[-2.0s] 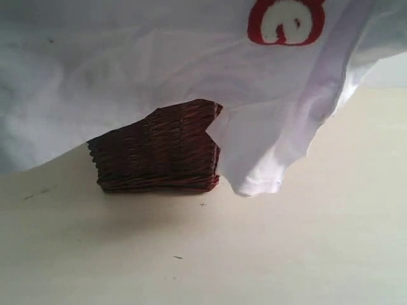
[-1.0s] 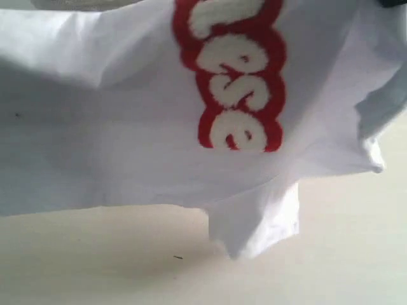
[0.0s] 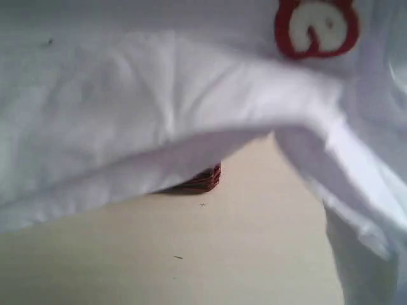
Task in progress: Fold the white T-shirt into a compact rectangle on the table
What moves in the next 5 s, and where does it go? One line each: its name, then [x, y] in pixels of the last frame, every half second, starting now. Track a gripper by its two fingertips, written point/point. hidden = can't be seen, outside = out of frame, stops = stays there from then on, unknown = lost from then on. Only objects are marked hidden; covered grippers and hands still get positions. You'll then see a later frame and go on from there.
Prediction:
white T-shirt with red lettering: [207, 105] [184, 130] [184, 67] [200, 135] [211, 146] [207, 178] [200, 221] [194, 255] stops
robot's left gripper: outside outside outside outside outside outside outside outside/[12, 173] [78, 205]/[91, 222] [90, 221]/[103, 238] [92, 221]/[105, 239]
robot's right gripper: outside outside outside outside outside outside [335, 160]/[337, 159] [331, 160]/[356, 145] [310, 241]/[346, 233] [321, 242]/[354, 235] [346, 243]/[348, 243]

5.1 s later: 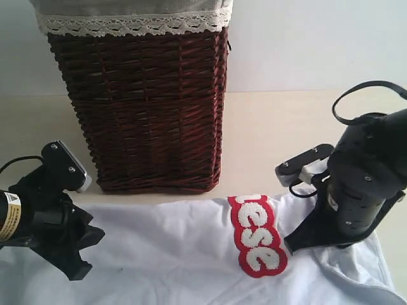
white T-shirt with red lettering: [197, 254] [197, 254] [197, 254] [210, 248] [213, 248] [215, 247] [215, 246] [213, 245] [212, 245] [210, 245] [208, 245]
robot's left gripper: [92, 224]/[105, 242] [92, 242]/[104, 259] [93, 241]/[105, 258] [92, 242]/[104, 259] [96, 248]/[108, 264] [94, 246]/[107, 261] [89, 244]/[104, 258] [89, 243]/[103, 257] [86, 242]/[101, 256] [85, 241]/[99, 255] [69, 210]/[85, 225]
robot's right gripper: [357, 232]/[357, 232] [337, 247]/[357, 240] [338, 268]/[359, 259] [388, 226]/[390, 225] [395, 226]/[396, 225] outside outside [386, 221]/[405, 212] [386, 234]/[404, 225] outside [393, 208]/outside

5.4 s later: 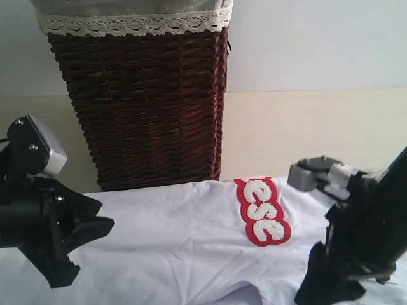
white T-shirt with red lettering: [207, 245] [207, 245] [207, 245] [207, 245] [207, 246] [206, 247] [202, 243] [194, 236] stops
robot's left gripper: [102, 209]/[115, 229] [128, 250]/[138, 277] [126, 246]/[136, 273] [125, 245]/[135, 271] stops
robot's right gripper: [316, 276]/[336, 268] outside outside outside outside outside [313, 218]/[316, 214] [283, 205]/[303, 182] [275, 228]/[311, 187] [300, 273]/[326, 230] [323, 200]/[324, 198]

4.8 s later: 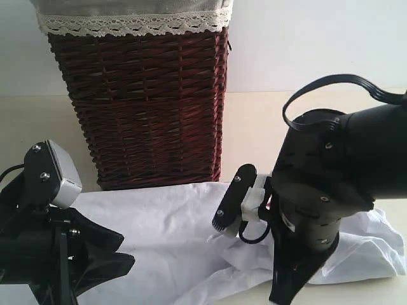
robot's left gripper: [123, 243]/[135, 268] [123, 243]/[135, 268] [123, 243]/[134, 268] [122, 242]/[134, 266] [109, 228]/[124, 248] [99, 233]/[115, 250] stops
robot's right gripper: [320, 240]/[321, 237] [333, 181]/[336, 177] [316, 194]/[358, 161] [284, 219]/[284, 219] [289, 188]/[289, 188] [309, 226]/[310, 226] [346, 210]/[347, 210] [402, 222]/[402, 222] outside outside [397, 239]/outside

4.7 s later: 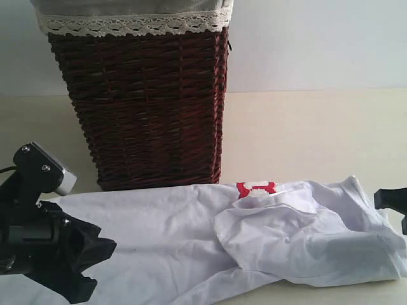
white T-shirt with red lettering: [194, 237] [192, 237] [182, 238] [199, 233] [186, 225] [154, 232] [127, 249] [121, 253] [121, 253] [126, 252] [135, 252]
robot's left gripper: [100, 234]/[116, 251] [99, 235]/[116, 251] [99, 235]/[116, 251] [99, 235]/[116, 251] [98, 231]/[115, 248] [41, 177]/[63, 195] outside/[19, 181] [81, 218]/[83, 220] [82, 253]/[82, 253] [110, 254]/[110, 254] [112, 222]/[119, 226]
robot's right gripper: outside [381, 240]/outside [350, 236]/[355, 239] outside [340, 128]/[345, 131] [211, 116]/[216, 119] [76, 111]/[120, 121] [230, 184]/[240, 180] [230, 216]/[230, 215] [246, 229]/[246, 229] [228, 183]/[229, 183]

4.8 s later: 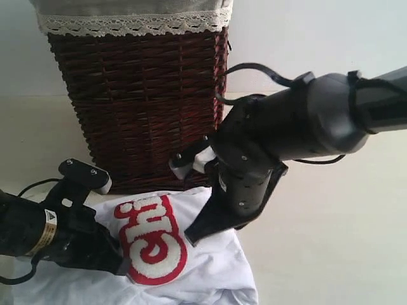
white T-shirt with red lettering: [135, 252] [136, 252] [143, 251] [184, 250] [209, 250] stops
robot's left gripper: [119, 250]/[120, 250] [94, 230]/[108, 237] [66, 251]/[81, 257] [108, 222]/[122, 227] [102, 200]/[116, 205] [49, 147]/[66, 152] outside/[13, 151] outside/[9, 151] outside/[9, 151] outside outside
robot's right gripper: [254, 200]/[255, 200] [209, 208]/[209, 208] [231, 210]/[231, 210] [264, 216]/[264, 216] [305, 163]/[305, 163] [351, 139]/[351, 138] outside outside stops

